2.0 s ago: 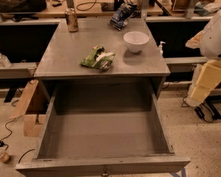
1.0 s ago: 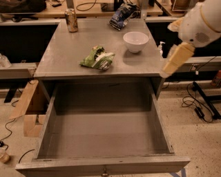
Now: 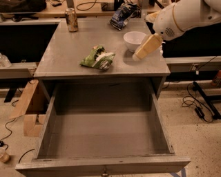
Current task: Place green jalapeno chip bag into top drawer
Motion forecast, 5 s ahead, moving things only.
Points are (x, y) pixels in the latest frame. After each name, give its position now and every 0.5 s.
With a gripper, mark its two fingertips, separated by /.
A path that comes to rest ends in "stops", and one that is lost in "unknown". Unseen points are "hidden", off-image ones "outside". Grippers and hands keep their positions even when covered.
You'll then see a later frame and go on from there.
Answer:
green jalapeno chip bag: (98, 59) (98, 59) (98, 59) (98, 59) (98, 59) (95, 60) (94, 59) (93, 53) (93, 44) (104, 52) (111, 69)
robot gripper with yellow fingers: (135, 58)/(146, 18) (121, 63)/(128, 25) (105, 67)/(110, 31) (99, 70)/(102, 35) (94, 71)/(97, 41) (91, 64)/(92, 48) (88, 60)/(90, 49) (87, 53)/(90, 43) (88, 42)/(90, 32) (97, 50)/(100, 39) (104, 66)/(107, 55)

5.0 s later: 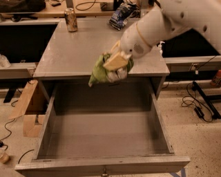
green jalapeno chip bag: (111, 69) (111, 87) (112, 95) (114, 105) (117, 113) (117, 113) (116, 113) (125, 128) stops
robot gripper with yellow fingers: (104, 66)/(107, 55) (105, 83)/(109, 73) (105, 92)/(110, 82) (108, 102)/(112, 94) (113, 110)/(116, 103) (112, 110)/(116, 103) (110, 111)/(115, 103) (108, 120)/(115, 101) (109, 126)/(121, 94) (118, 117)/(123, 83) (134, 107)/(133, 67)

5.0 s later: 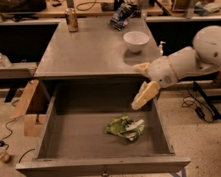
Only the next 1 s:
robot gripper with yellow fingers: (134, 107)/(133, 67) (147, 96)/(153, 54) (154, 77)/(179, 38)

